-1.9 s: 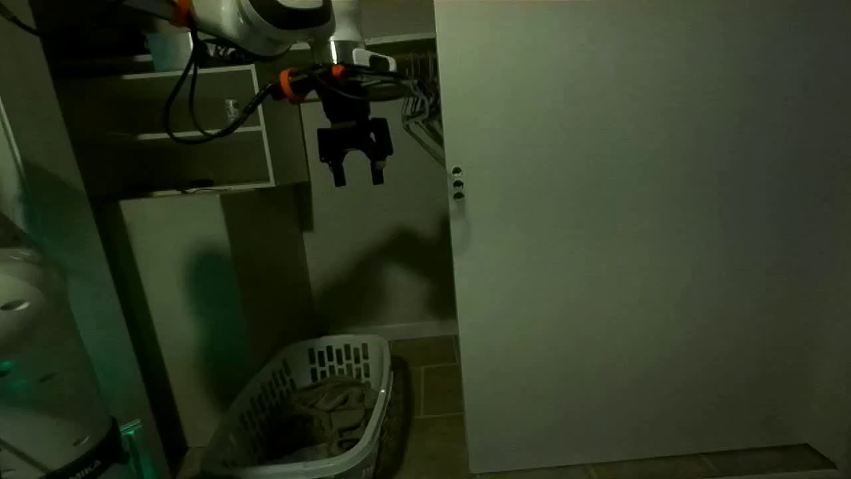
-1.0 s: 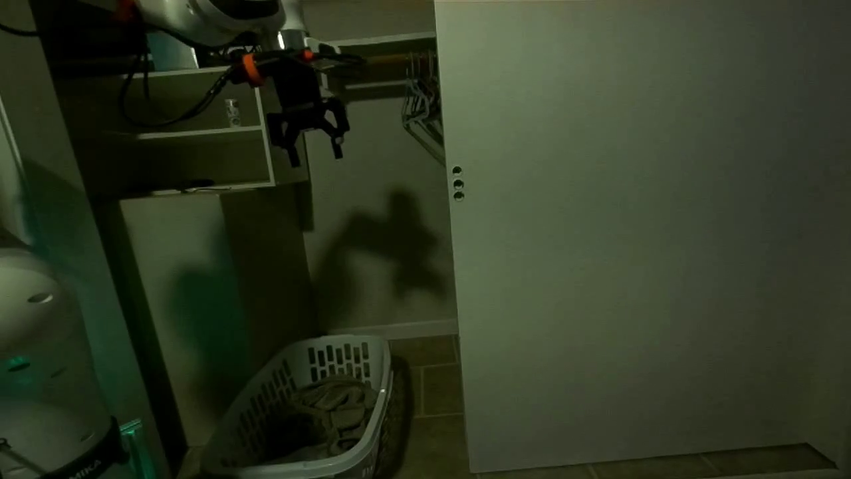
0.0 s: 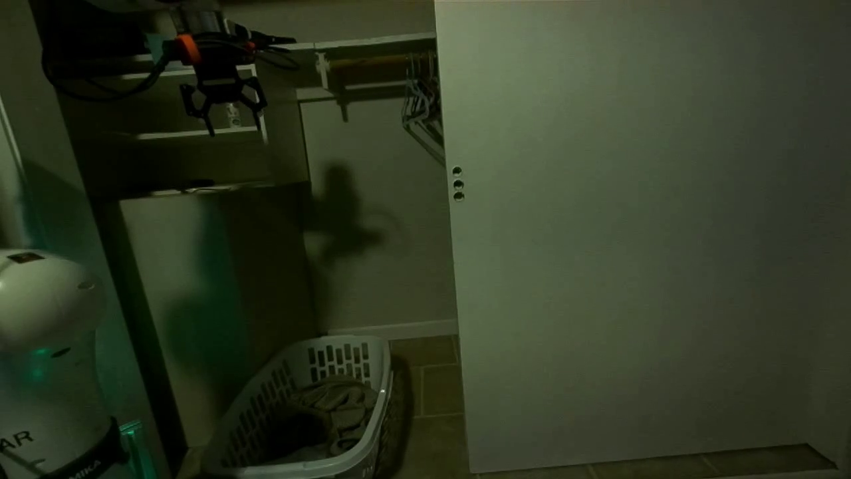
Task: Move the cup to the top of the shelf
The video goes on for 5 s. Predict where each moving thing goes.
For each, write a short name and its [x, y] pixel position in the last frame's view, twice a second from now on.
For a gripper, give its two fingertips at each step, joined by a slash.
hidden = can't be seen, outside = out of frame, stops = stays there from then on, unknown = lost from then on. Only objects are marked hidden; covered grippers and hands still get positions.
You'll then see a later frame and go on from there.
gripper: [260, 129]/[218, 135] [252, 128]/[211, 134] [226, 117]/[187, 122] [216, 112]/[180, 114] [217, 113]/[181, 115] [214, 113]/[177, 114] [205, 104]/[169, 103] [218, 108]/[185, 108] [220, 104]/[187, 104] [228, 108]/[197, 109] [236, 106]/[207, 107]

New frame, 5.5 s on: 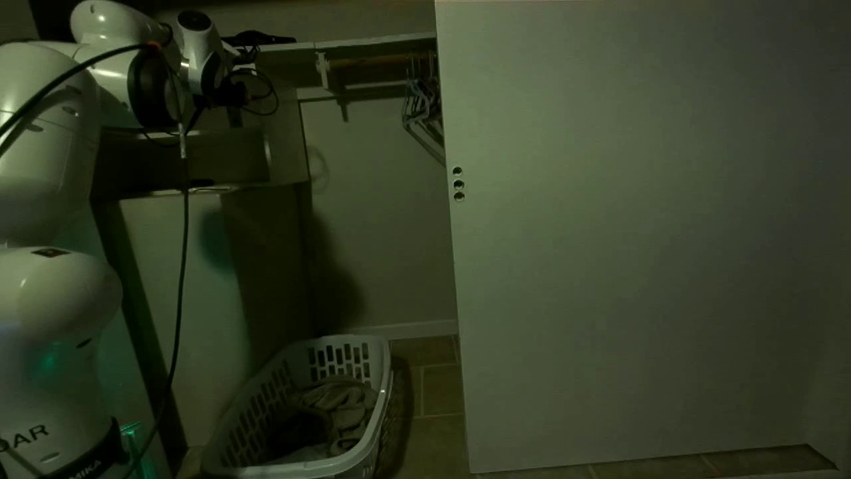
small clear cup: [234, 113] [234, 113] [234, 113] [234, 113] [230, 110] [227, 107] [222, 104] [213, 92] [203, 80] [197, 72] hidden
gripper: [240, 106]/[211, 107] [241, 108]/[219, 109] [246, 108]/[218, 109] [240, 111]/[226, 111] [237, 107]/[223, 108] [237, 95]/[223, 96] [230, 98]/[215, 98] [223, 90]/[209, 91] [211, 77]/[196, 79] [198, 54]/[183, 57] [196, 39]/[181, 42]

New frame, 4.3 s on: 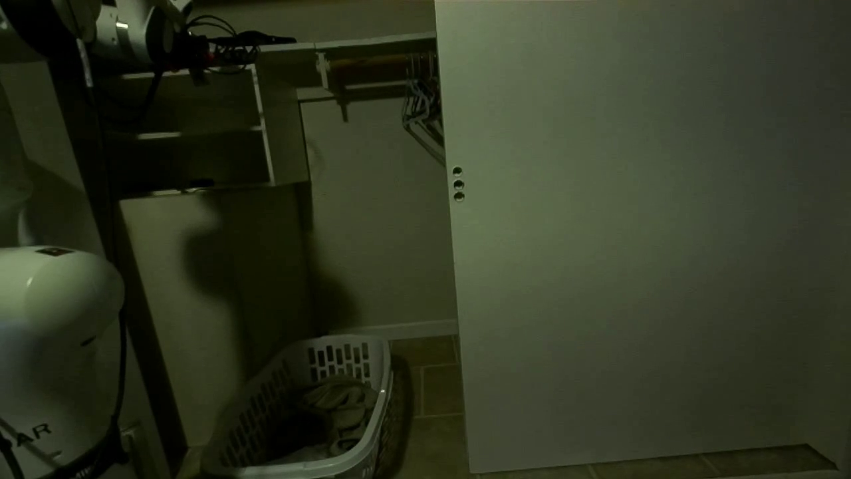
gripper: [202, 61]/[187, 64] [194, 41]/[179, 44] [202, 41]/[187, 44] [204, 36]/[189, 39] [209, 40]/[194, 43] [213, 41]/[199, 44] [216, 40]/[202, 43] stops

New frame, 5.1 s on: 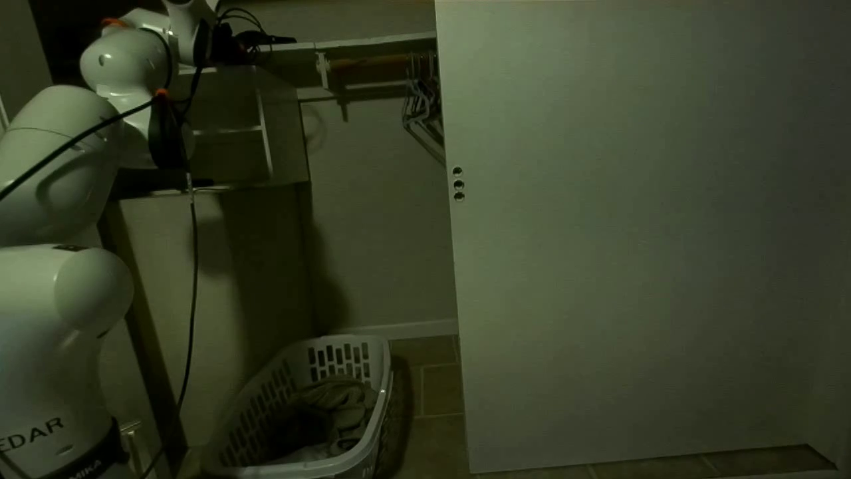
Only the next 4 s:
gripper: [221, 43]/[208, 46] [225, 45]/[205, 50] [225, 47]/[207, 52] [230, 41]/[201, 48] [228, 29]/[200, 37] [216, 22]/[186, 29] [209, 19]/[178, 26] [202, 18]/[169, 24] [204, 21]/[171, 27]

